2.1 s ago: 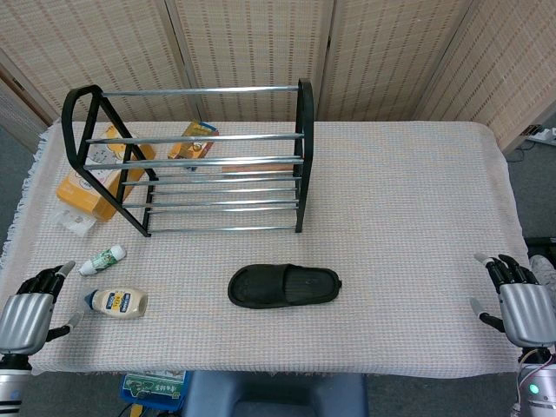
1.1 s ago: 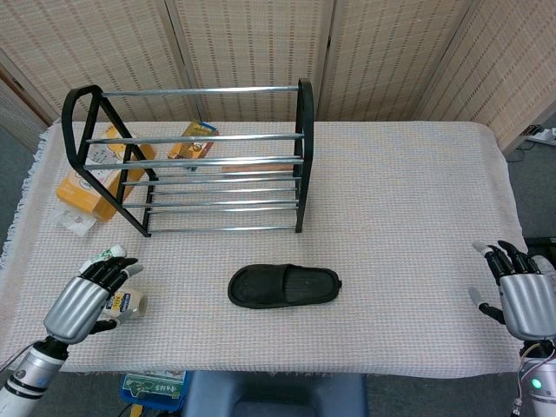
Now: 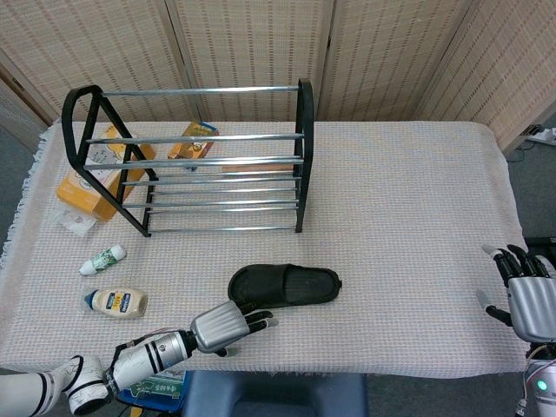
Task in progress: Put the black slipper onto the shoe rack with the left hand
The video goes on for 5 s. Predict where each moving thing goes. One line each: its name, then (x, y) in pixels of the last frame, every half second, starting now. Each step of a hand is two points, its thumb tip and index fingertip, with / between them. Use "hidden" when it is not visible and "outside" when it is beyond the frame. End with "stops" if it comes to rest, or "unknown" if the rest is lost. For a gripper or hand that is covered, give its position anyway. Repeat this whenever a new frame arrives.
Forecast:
black slipper: (284, 286) (277, 274) (266, 264) (266, 264) (266, 264) (261, 266) (247, 274) (223, 285) stops
left robot hand: (238, 350)/(278, 322) (229, 332)/(268, 301) (215, 313)/(249, 279) (232, 316)/(268, 281) (253, 314)/(291, 284) (248, 314)/(281, 289) (226, 317)/(254, 290) (202, 317)/(228, 290) (213, 329)/(245, 304) (218, 333)/(248, 315) (222, 334)/(254, 315)
right robot hand: (478, 291)/(482, 246) (484, 293)/(489, 249) (486, 295)/(493, 251) (490, 298)/(498, 253) (494, 300)/(503, 256) (492, 302)/(501, 257) (490, 303)/(500, 257) (490, 304)/(500, 258) (487, 303)/(496, 258) stops

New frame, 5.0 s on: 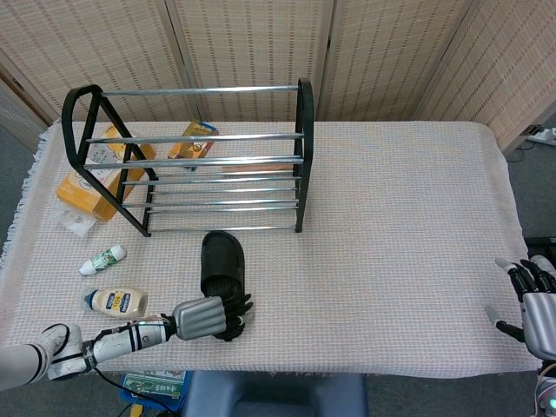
black slipper: (223, 285) (223, 285) (223, 285) (226, 292) (224, 289) (228, 273) (230, 245) (226, 227) (222, 215) stops
left robot hand: (222, 334)/(254, 315) (227, 334)/(257, 316) (230, 332)/(250, 321) (230, 335)/(247, 332) (228, 331)/(246, 331) (233, 314)/(249, 320) (238, 284)/(253, 290) (237, 263)/(253, 268) (235, 250)/(251, 255) (232, 252)/(250, 246) (229, 257)/(247, 252)
right robot hand: (486, 307)/(496, 260) (490, 308)/(501, 261) (491, 309)/(501, 262) (488, 309)/(498, 262) (488, 308)/(498, 262) (490, 309)/(501, 263) (494, 312)/(506, 264) stops

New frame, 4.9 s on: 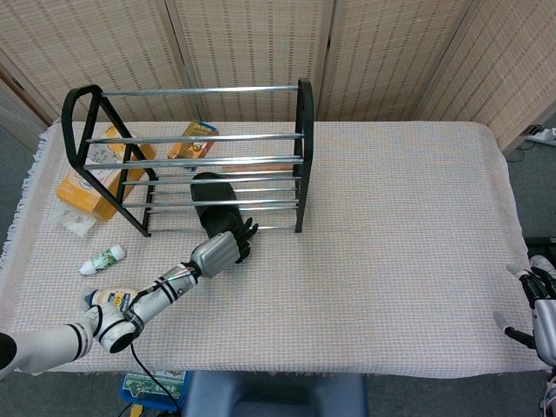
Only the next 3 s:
black slipper: (220, 217) (220, 217) (220, 217) (213, 210) stops
left robot hand: (229, 254)/(248, 249) (228, 268)/(247, 262) (228, 269)/(246, 263) (220, 262)/(237, 256) (214, 264)/(231, 258) (202, 287)/(225, 268) (142, 306)/(163, 262)
right robot hand: (494, 313)/(506, 266) (493, 312)/(505, 266) (497, 315)/(509, 268) (497, 315)/(510, 268) (498, 313)/(510, 267) (498, 311)/(510, 264) (486, 310)/(495, 263)

